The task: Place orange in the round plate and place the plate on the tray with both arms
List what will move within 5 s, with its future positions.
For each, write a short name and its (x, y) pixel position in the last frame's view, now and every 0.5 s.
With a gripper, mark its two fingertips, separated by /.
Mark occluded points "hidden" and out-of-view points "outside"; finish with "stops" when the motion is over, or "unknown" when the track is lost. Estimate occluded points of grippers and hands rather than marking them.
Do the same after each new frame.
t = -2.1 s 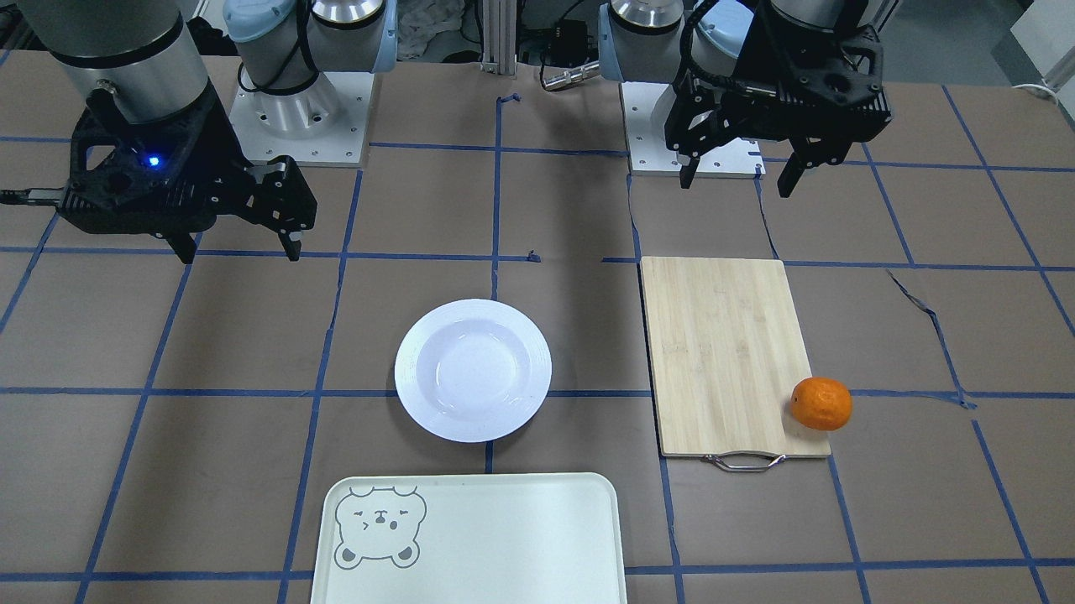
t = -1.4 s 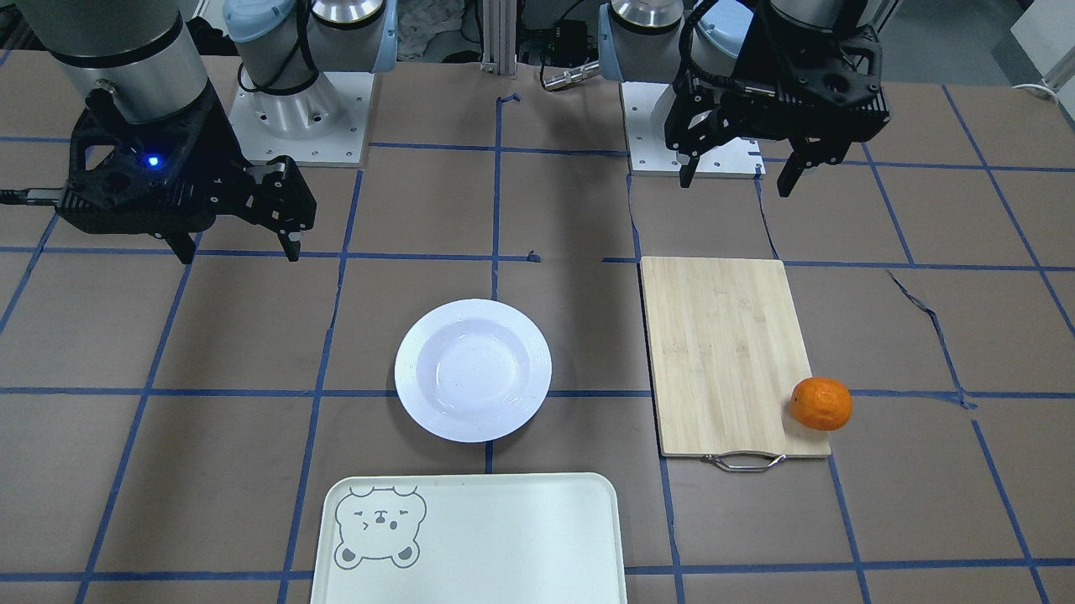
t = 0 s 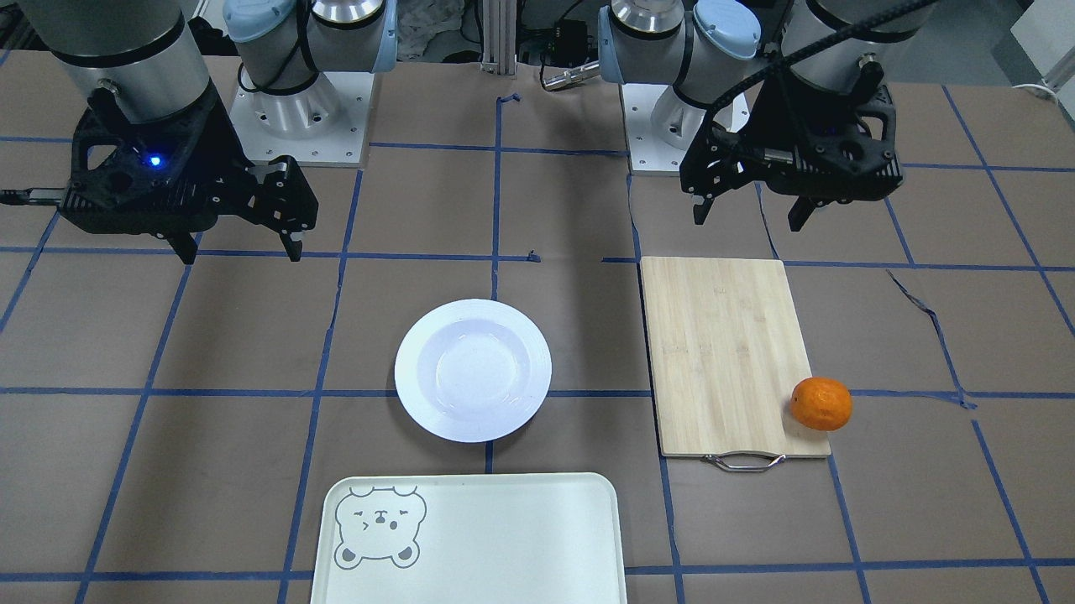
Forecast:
orange: (821, 403) (821, 403) (821, 403) (821, 403) (814, 402) (755, 401) (695, 399) (632, 394) (520, 357) (478, 345) (474, 343)
robot's left gripper: (786, 230)/(700, 225) (782, 257)/(699, 253) (817, 347)/(745, 345) (869, 411)/(802, 402) (853, 420)/(791, 411) (839, 411)/(787, 403) (819, 412)/(770, 402) (664, 394)/(614, 391) (535, 352)/(488, 355) (500, 346)/(456, 347) (501, 356)/(444, 358)

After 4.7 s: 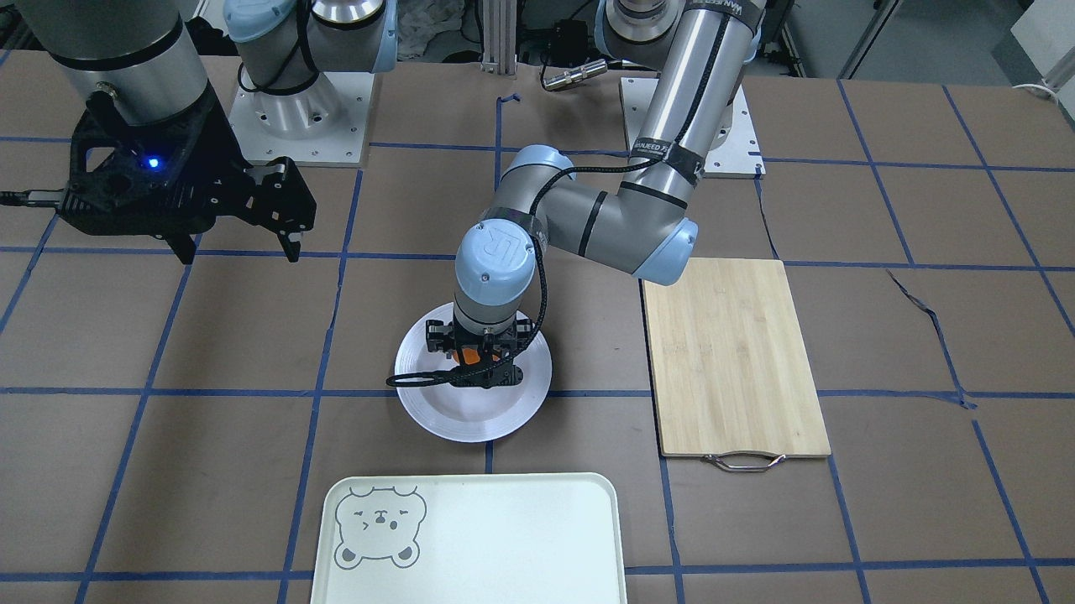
robot's left gripper: (499, 351)/(453, 352) (505, 360)/(443, 363) (562, 343)/(492, 343) (649, 272)/(571, 270) (671, 239)/(590, 229) (732, 211)/(648, 203) (750, 195)/(666, 193) (748, 205)/(665, 205) stops
robot's right gripper: (292, 255)/(196, 257) (291, 261)/(198, 264) (338, 270)/(258, 278) (384, 314)/(320, 324) (411, 345)/(355, 352) (429, 364)/(379, 372) (445, 368)/(398, 377) (448, 365)/(402, 373) (449, 364)/(405, 372) (448, 366)/(410, 372) (443, 368)/(419, 372)

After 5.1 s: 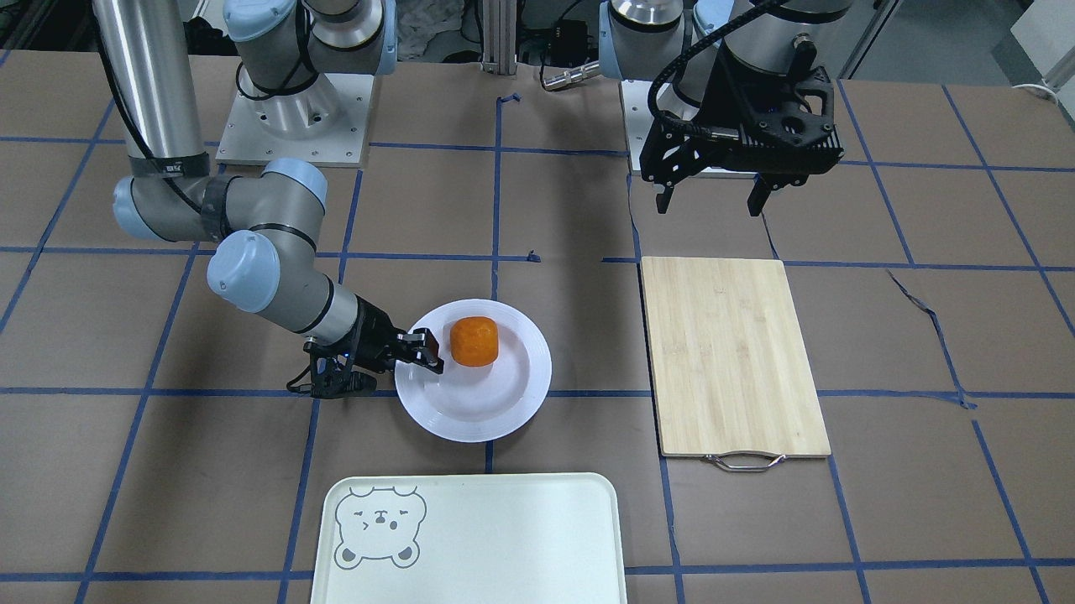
orange: (474, 341) (476, 341) (476, 350) (474, 366) (472, 390) (468, 470) (466, 536) (468, 542) (471, 549) stops
white round plate: (472, 369) (476, 370) (475, 381) (472, 398) (468, 422) (465, 496) (462, 556) (465, 562) (467, 567) stops
robot's left gripper: (747, 210)/(664, 208) (748, 210)/(664, 208) (748, 210)/(665, 208) (747, 211)/(664, 209) (748, 211)/(665, 209) (748, 211)/(665, 209) (748, 212)/(665, 210) (746, 213)/(662, 210) (749, 213)/(665, 210) (787, 223)/(701, 218) (815, 229)/(730, 225)
robot's right gripper: (443, 368)/(421, 372) (439, 369)/(426, 371) (434, 369)/(430, 370) (429, 382)/(426, 382) (421, 413)/(417, 414) (410, 522)/(406, 522) (412, 565)/(408, 565) (414, 570)/(398, 567) (353, 588)/(289, 583) (259, 455)/(171, 451) (288, 239)/(193, 241)

